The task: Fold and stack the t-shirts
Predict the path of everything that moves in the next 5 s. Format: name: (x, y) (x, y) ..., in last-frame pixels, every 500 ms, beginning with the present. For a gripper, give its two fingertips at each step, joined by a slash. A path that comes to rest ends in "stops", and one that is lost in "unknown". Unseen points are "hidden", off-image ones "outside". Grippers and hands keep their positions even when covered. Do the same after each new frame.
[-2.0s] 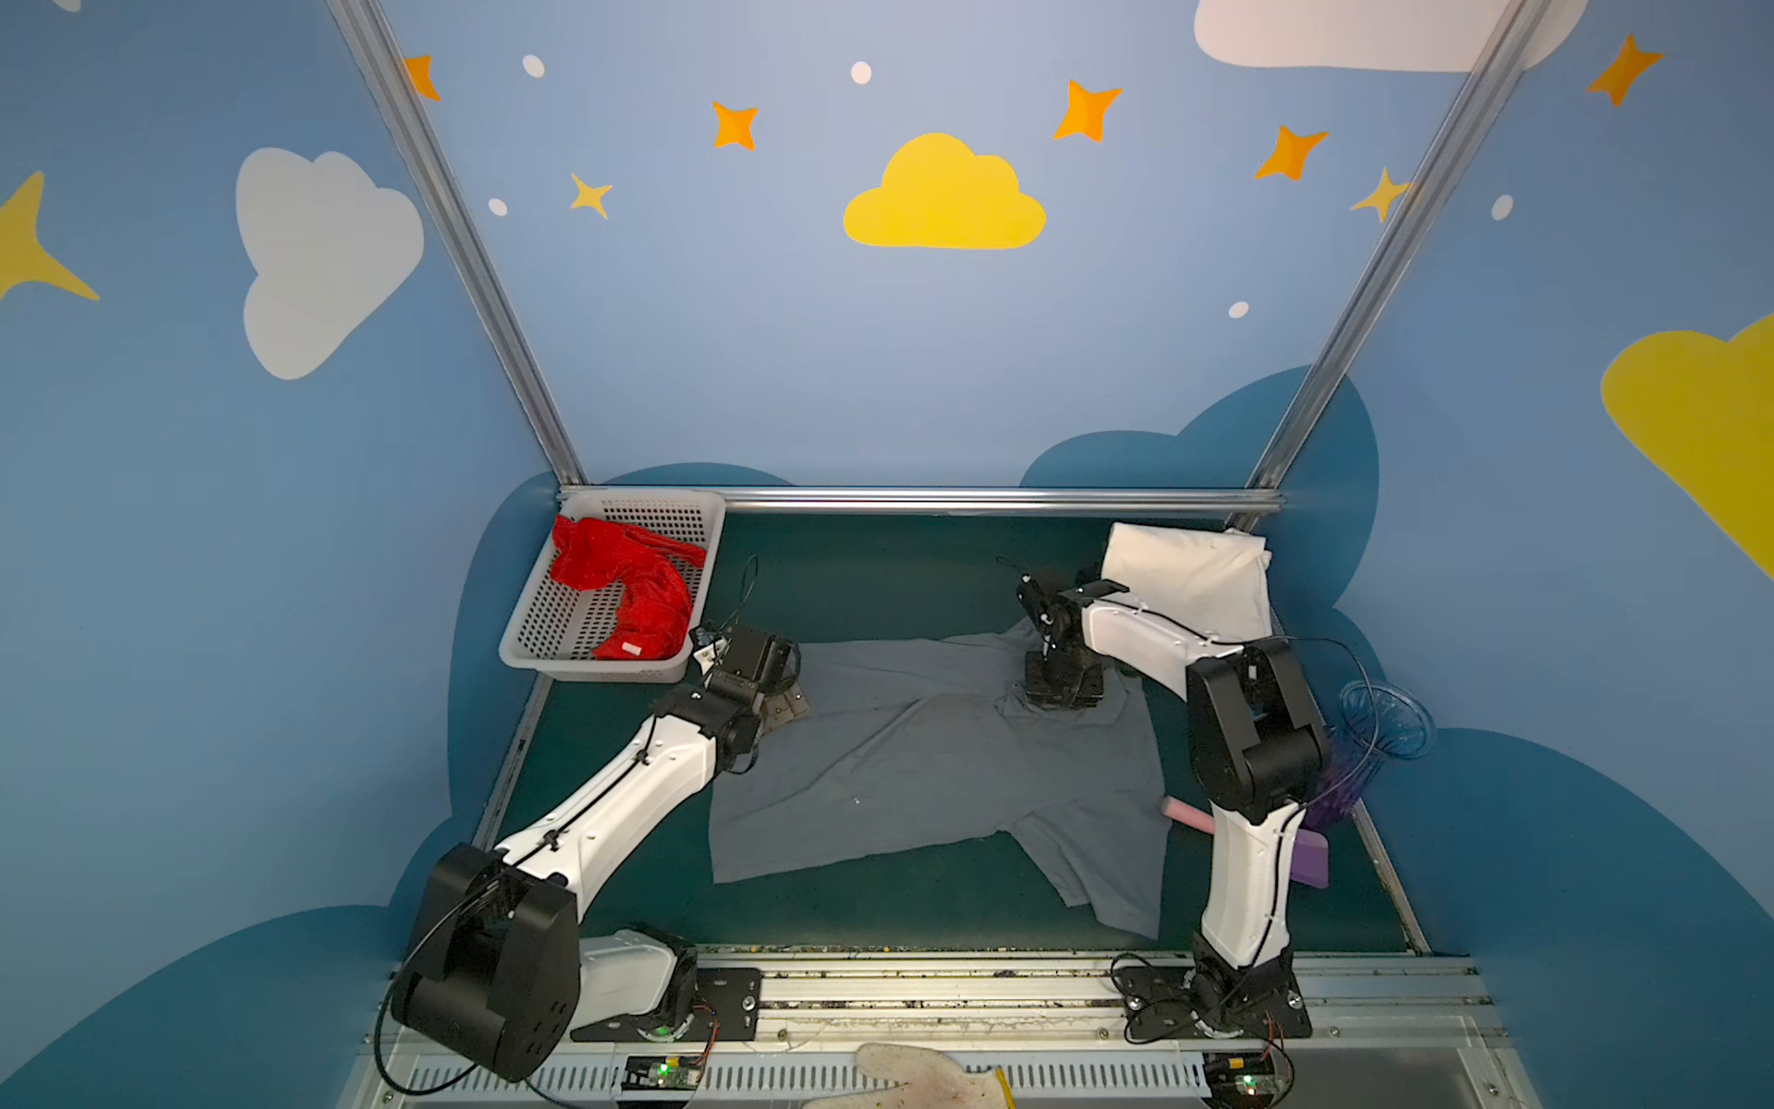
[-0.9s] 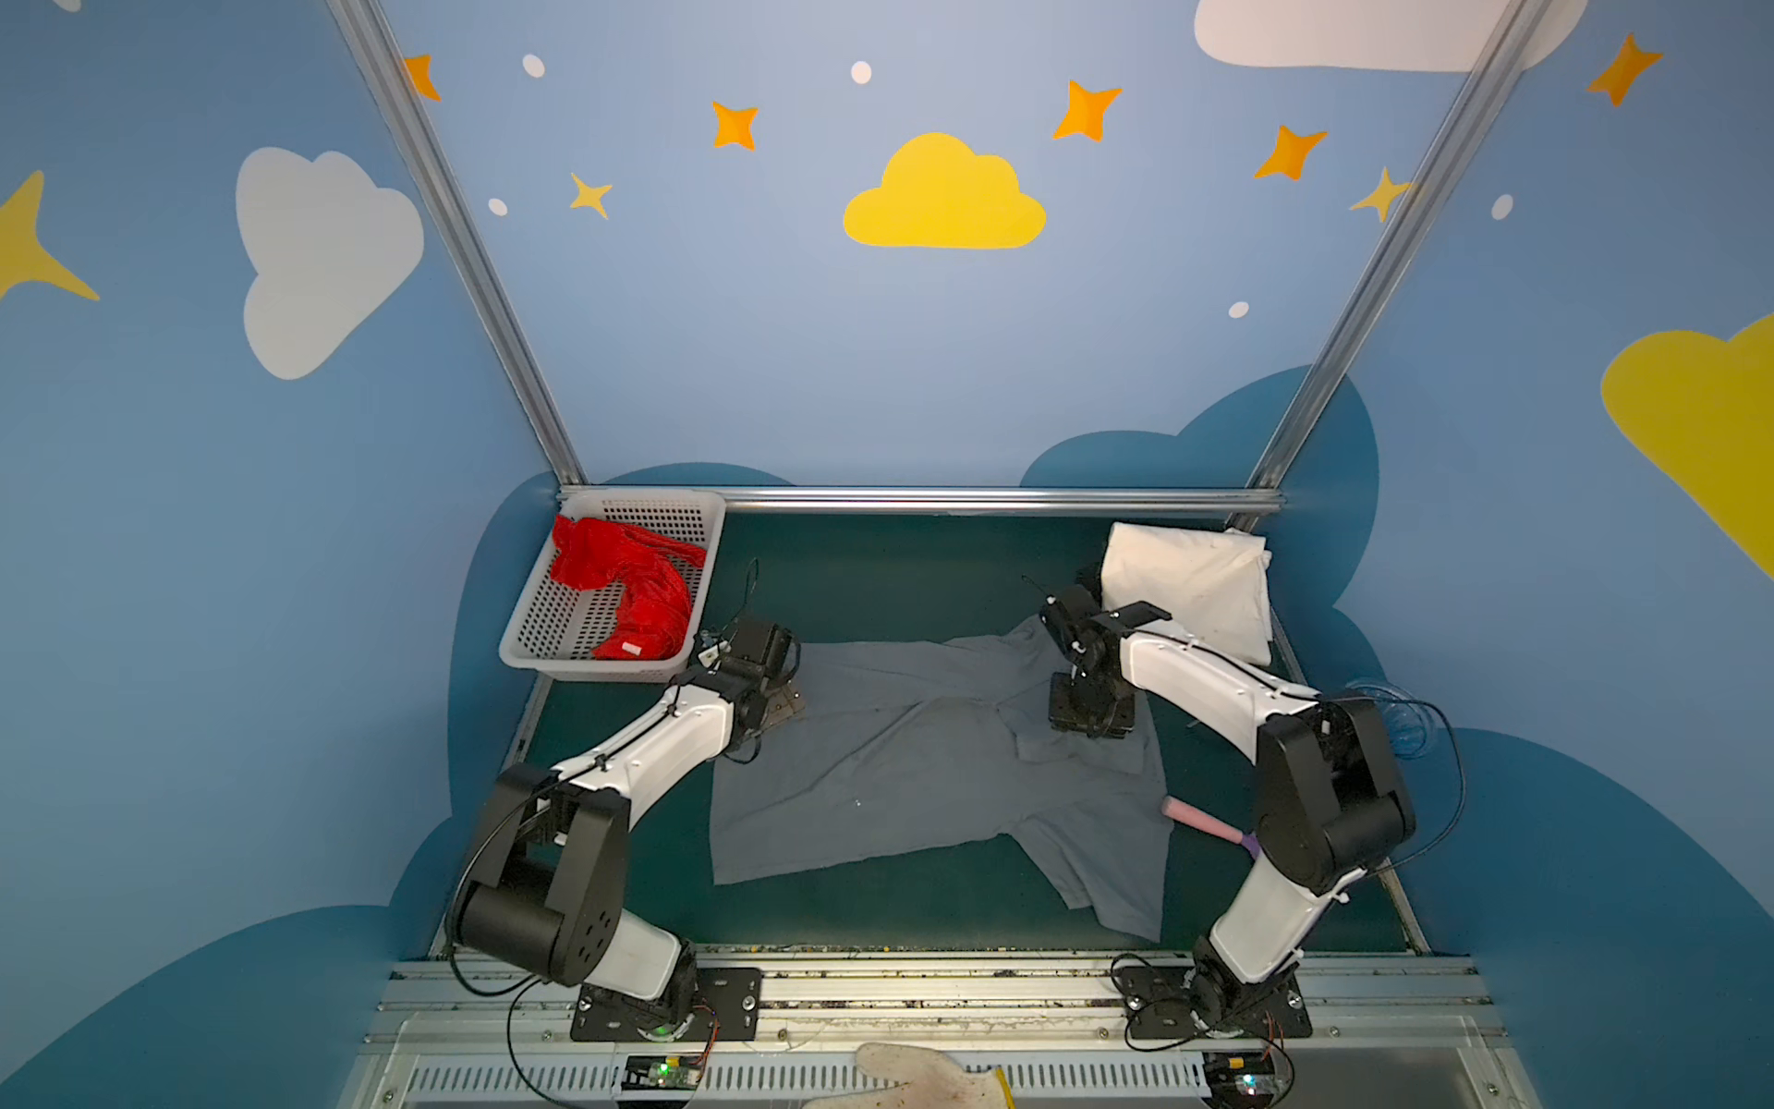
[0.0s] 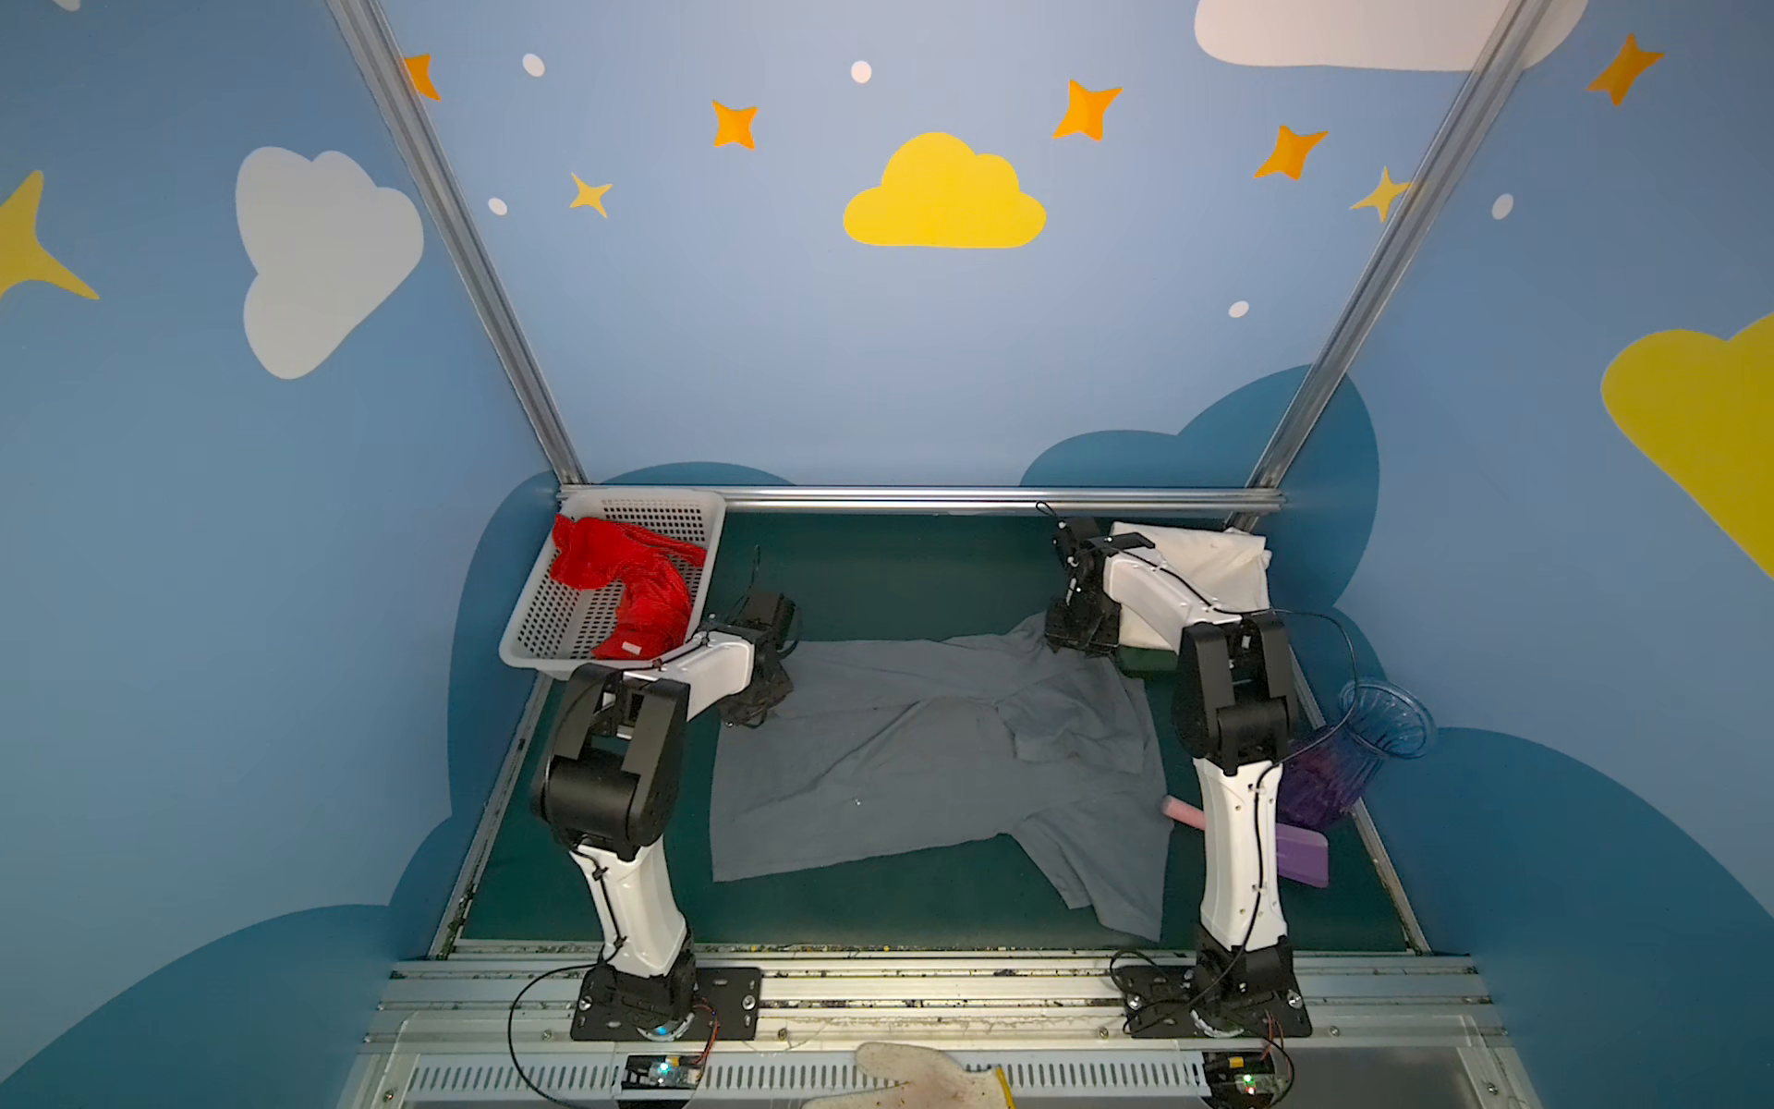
left gripper: (748, 724)/(779, 696) (740, 712)/(764, 692) (731, 704)/(753, 688) (735, 710)/(762, 690) (760, 727)/(797, 701) (763, 785)/(795, 763) (748, 841)/(778, 820) (734, 854)/(763, 835) (721, 868)/(749, 851) stops
right gripper: (1053, 640)/(1092, 649) (1058, 630)/(1092, 640) (1066, 618)/(1094, 629) (1075, 616)/(1102, 630) (1093, 632)/(1123, 652) (1111, 745)/(1149, 764) (1118, 813)/(1156, 833) (1115, 827)/(1151, 846) (1112, 840)/(1146, 860) stops

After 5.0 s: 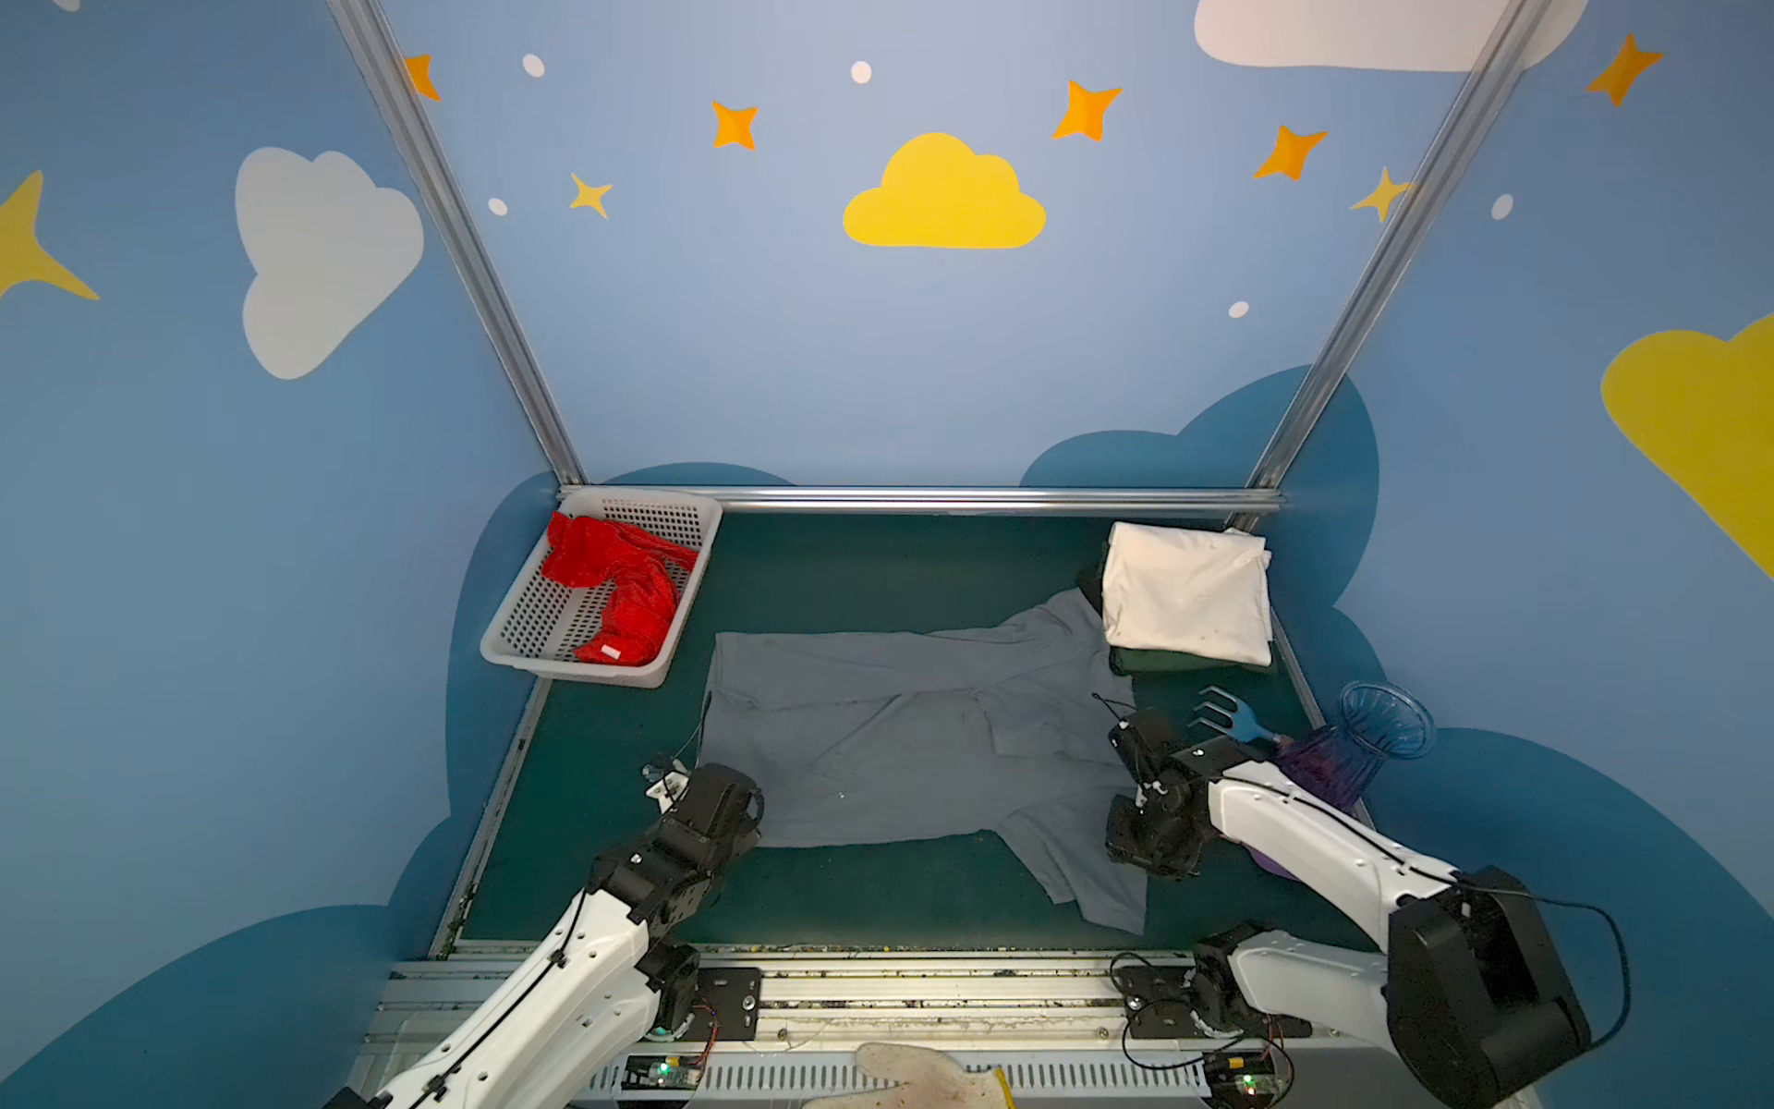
grey t-shirt: (940, 743) (940, 740) (940, 740) (937, 743) (934, 740) (928, 731) (930, 709) (932, 693) stops
left gripper: (723, 857)/(746, 843) (732, 840)/(748, 829) (735, 840)/(751, 829) (743, 834)/(759, 823) (743, 829)/(759, 818) (740, 825)/(757, 813) (742, 777)/(758, 765) (740, 737)/(757, 724) (740, 730)/(758, 717) (739, 736)/(758, 722) (731, 744)/(749, 732)
right gripper: (1112, 851)/(1145, 871) (1109, 868)/(1139, 882) (1098, 871)/(1128, 887) (1078, 881)/(1108, 898) (1066, 875)/(1094, 889) (1056, 817)/(1081, 831) (1059, 721)/(1083, 733) (1055, 654)/(1078, 665) (1044, 637)/(1066, 649) (1043, 647)/(1066, 658) (1046, 660)/(1068, 671)

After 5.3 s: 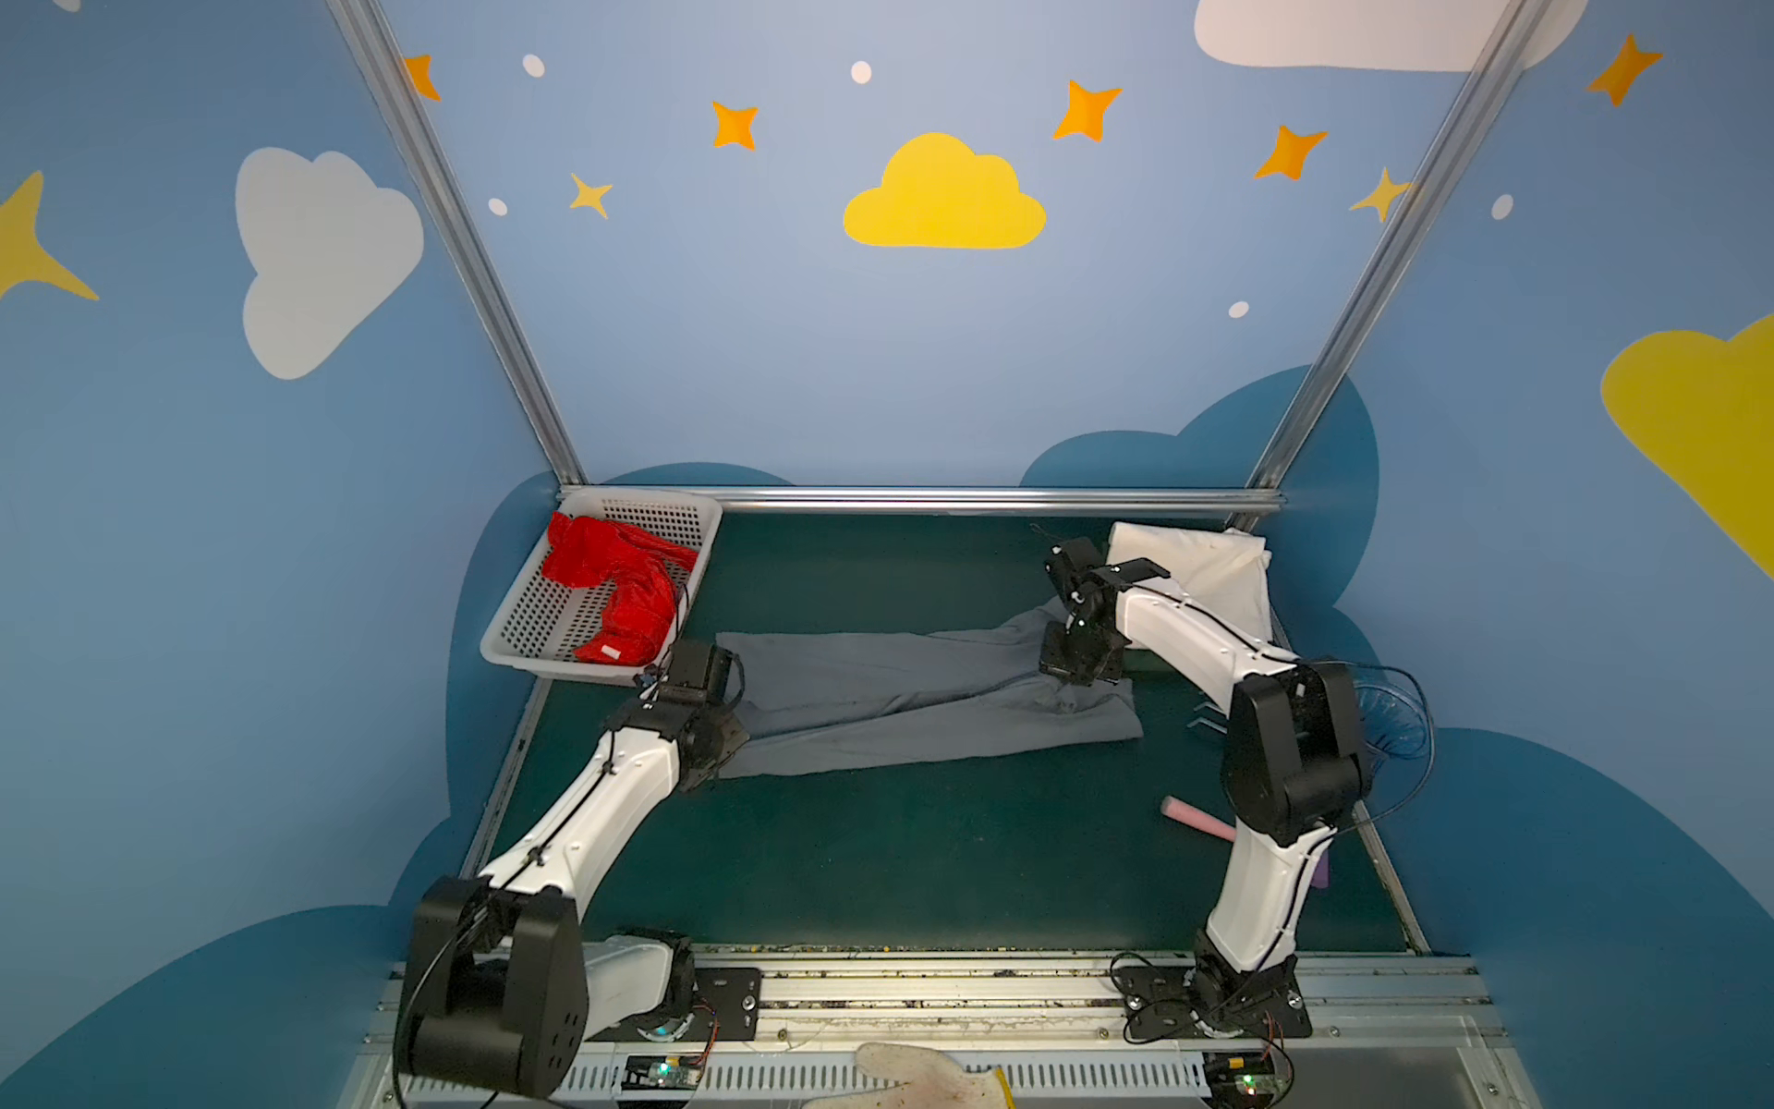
left gripper: (726, 749)/(743, 737) (724, 717)/(743, 704) (728, 688)/(753, 668) (756, 729)/(786, 707) (764, 732)/(795, 710) (765, 732)/(795, 710) (760, 730)/(791, 707) (774, 717)/(807, 697) stops
right gripper: (1048, 668)/(1070, 679) (1048, 653)/(1073, 661) (1062, 656)/(1104, 672) (1032, 686)/(1076, 696) (1019, 657)/(1061, 665) (1008, 613)/(1049, 619) (1033, 610)/(1074, 615) (1044, 622)/(1081, 628) (1045, 618)/(1080, 623) (1056, 619)/(1088, 625) (1006, 630)/(1044, 639)

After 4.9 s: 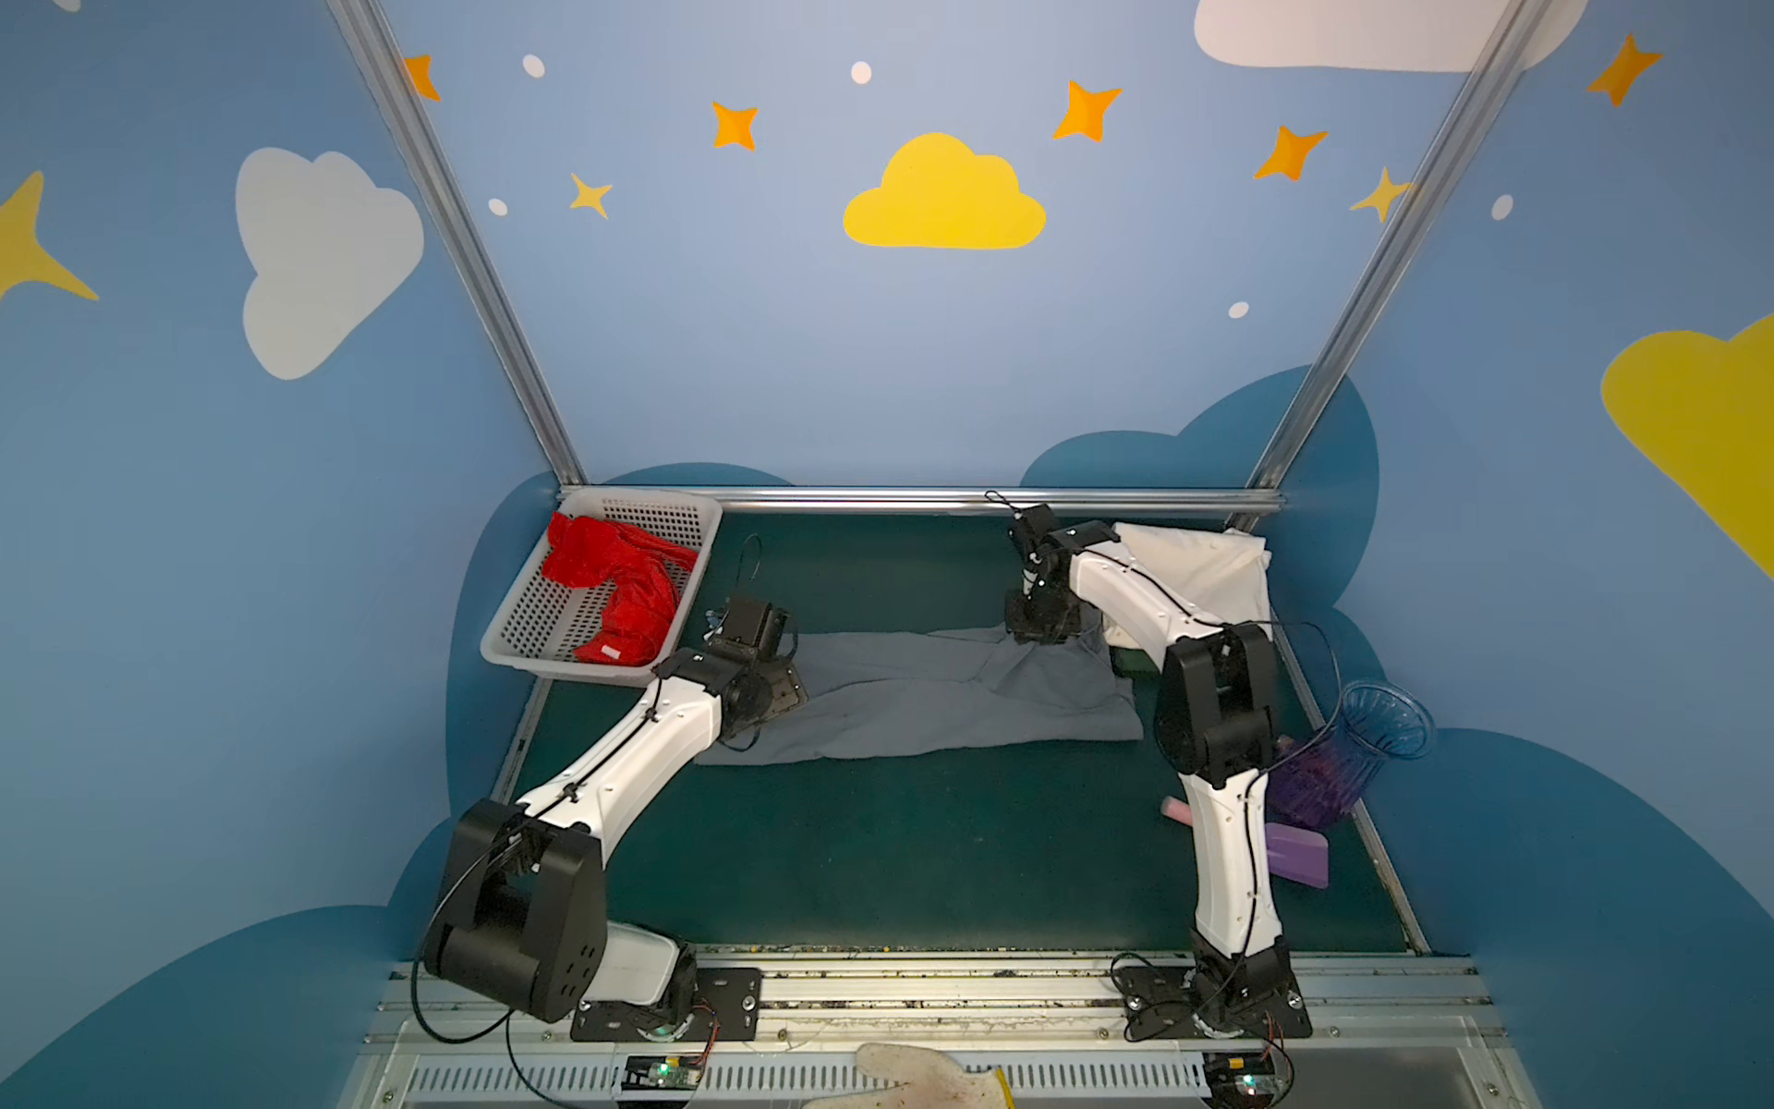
grey t-shirt: (929, 688) (920, 682) (918, 680) (918, 679) (918, 679) (918, 679) (918, 679) (918, 679) (911, 692) (905, 705) (901, 713)
left gripper: (771, 715)/(804, 696) (762, 724)/(793, 704) (758, 728)/(788, 709) (757, 757)/(793, 735) (759, 749)/(801, 721) (754, 718)/(793, 690) (751, 676)/(784, 652) (765, 715)/(801, 690) (773, 758)/(807, 734) (780, 801)/(814, 778) (789, 818)/(823, 797)
right gripper: (1012, 632)/(1051, 640) (984, 624)/(1017, 632) (961, 622)/(1003, 630) (987, 621)/(1034, 635) (992, 665)/(1042, 679) (995, 665)/(1045, 679) (995, 665)/(1045, 679) (1001, 652)/(1051, 657) (986, 645)/(1037, 650) stops

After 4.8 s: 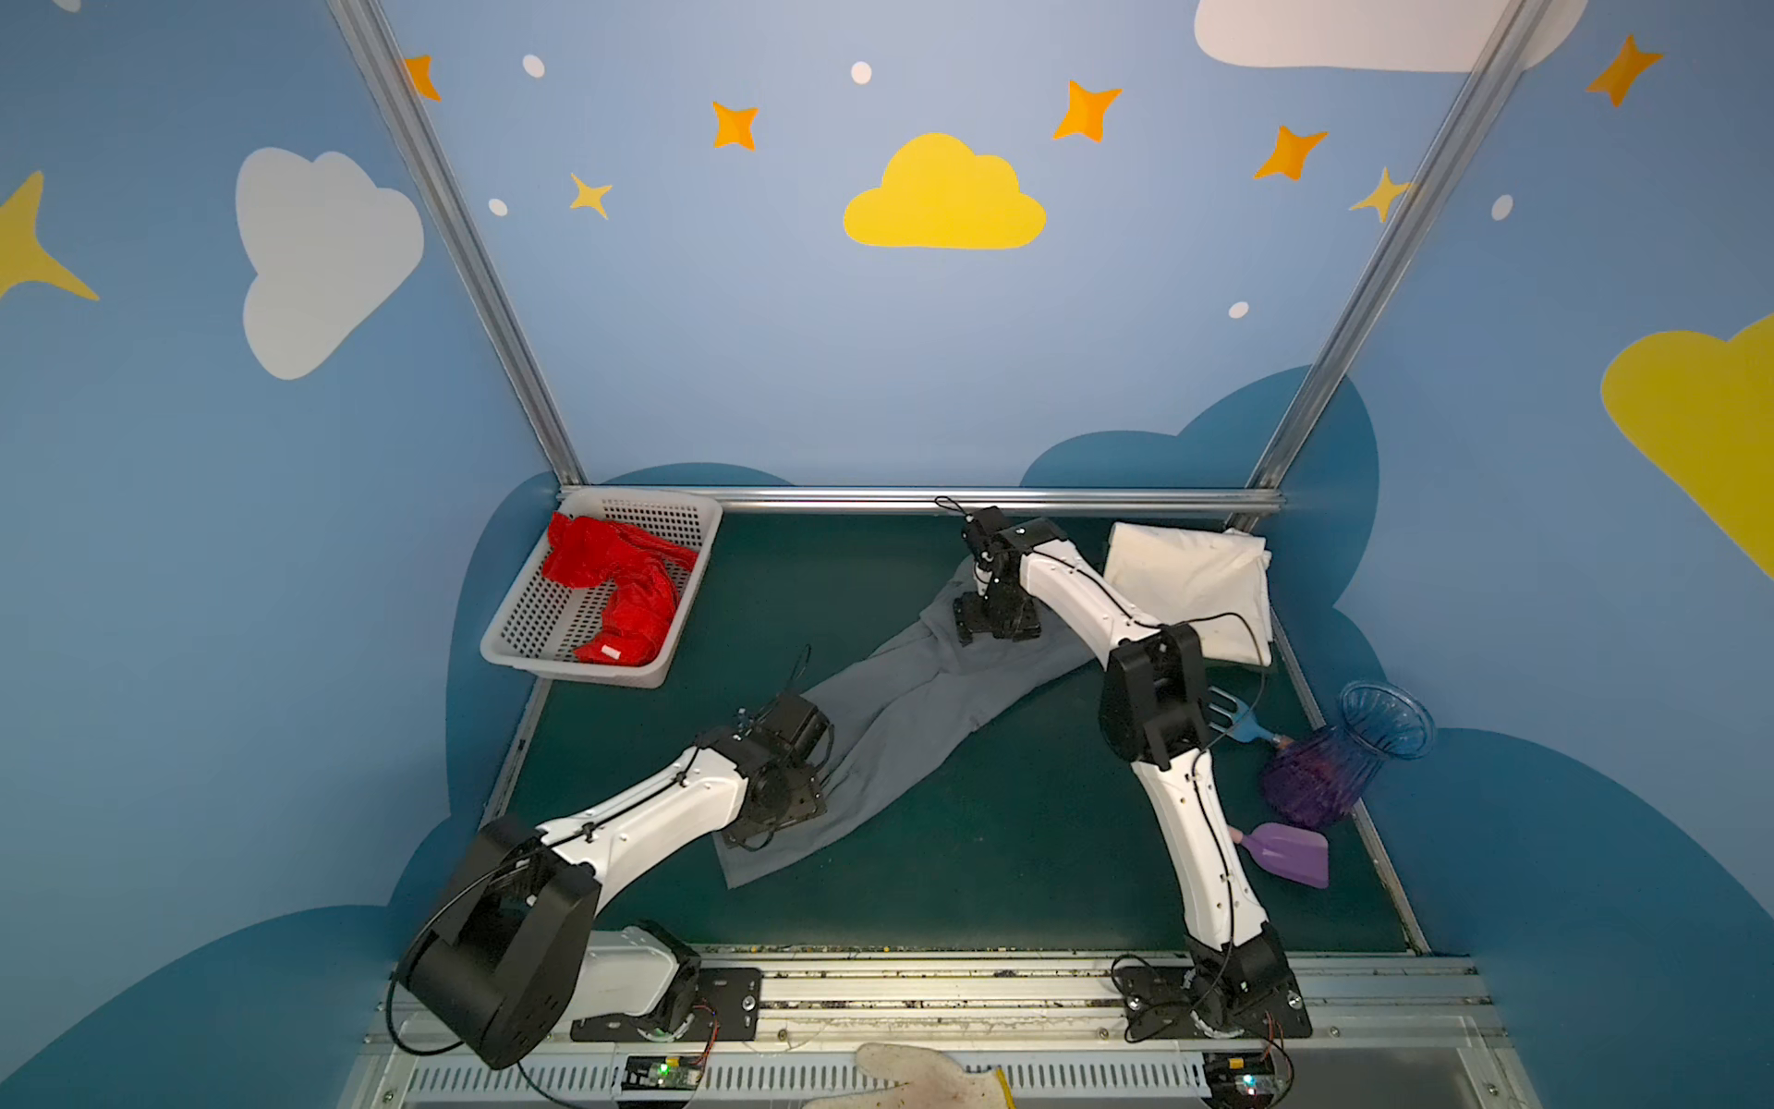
grey t-shirt: (901, 713) (901, 713) (892, 711) (879, 708) (881, 705) (882, 704) (916, 726) (958, 752) (992, 774) (992, 774) (972, 736)
left gripper: (784, 826)/(818, 804) (797, 814)/(832, 795) (812, 826)/(842, 810) (809, 809)/(839, 791) (793, 766)/(821, 744) (783, 744)/(811, 721) (788, 738)/(814, 716) (795, 735)/(819, 712) (807, 734)/(829, 712) (837, 746)/(856, 722) (825, 769)/(840, 739)
right gripper: (962, 635)/(1015, 638) (1005, 644)/(1053, 656) (1008, 637)/(1048, 646) (1002, 622)/(1039, 635) (992, 651)/(1037, 670) (925, 735)/(968, 752) (953, 765)/(992, 781) (1007, 779)/(1045, 794) (1043, 777)/(1079, 790) (1003, 712)/(1044, 721) (968, 665)/(1010, 674)

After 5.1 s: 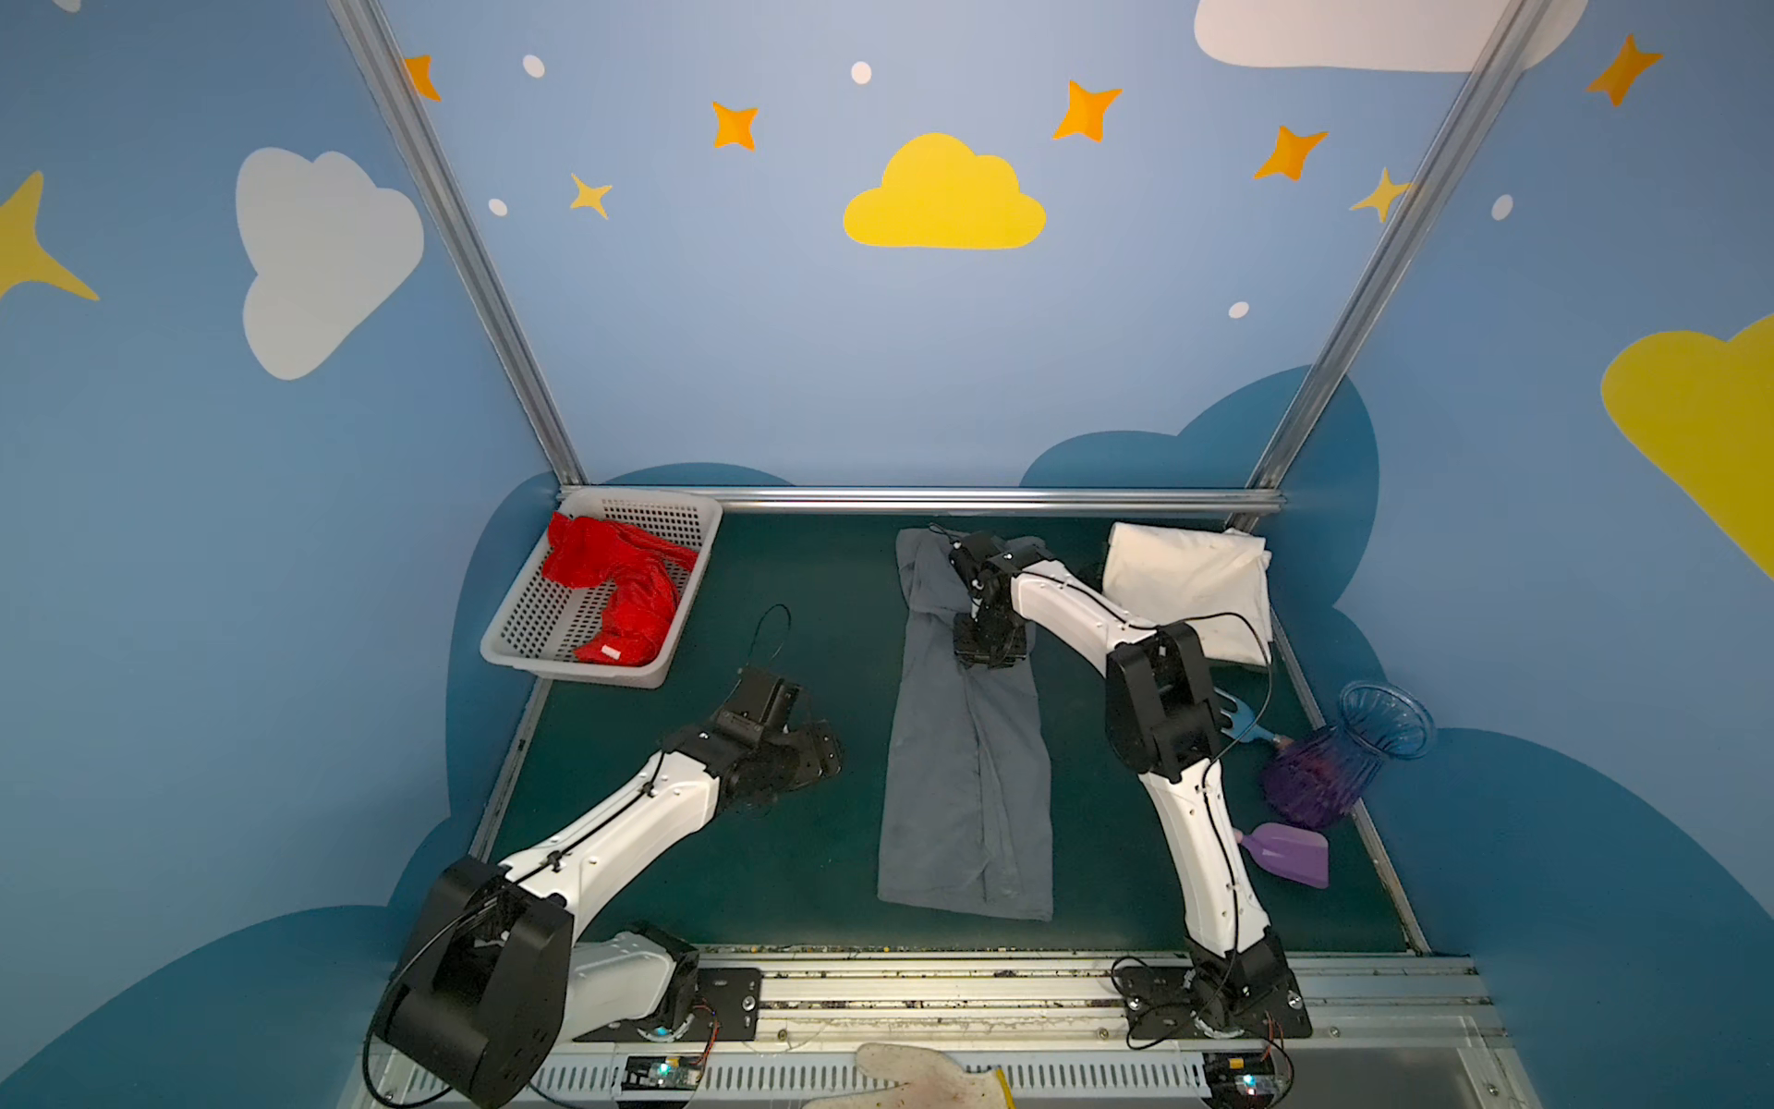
grey t-shirt: (967, 726) (967, 726) (967, 726) (968, 726) (970, 726) (968, 731) (967, 714) (964, 685) (962, 672) stops
left gripper: (820, 774)/(834, 743) (839, 808)/(849, 783) (875, 841)/(884, 816) (907, 867)/(918, 846) (909, 877)/(922, 862) (906, 901)/(918, 892) (904, 868)/(915, 859) (902, 792)/(913, 781) (904, 735)/(915, 725) (905, 699)/(916, 691) (898, 685)/(907, 669)
right gripper: (962, 657)/(1003, 665) (1016, 706)/(1058, 723) (1060, 845)/(1091, 872) (1032, 879)/(1064, 900) (1036, 893)/(1060, 908) (1048, 892)/(1065, 904) (1049, 840)/(1063, 851) (1045, 764)/(1059, 775) (1041, 717)/(1054, 727) (1034, 688)/(1048, 696) (1033, 681)/(1054, 690)

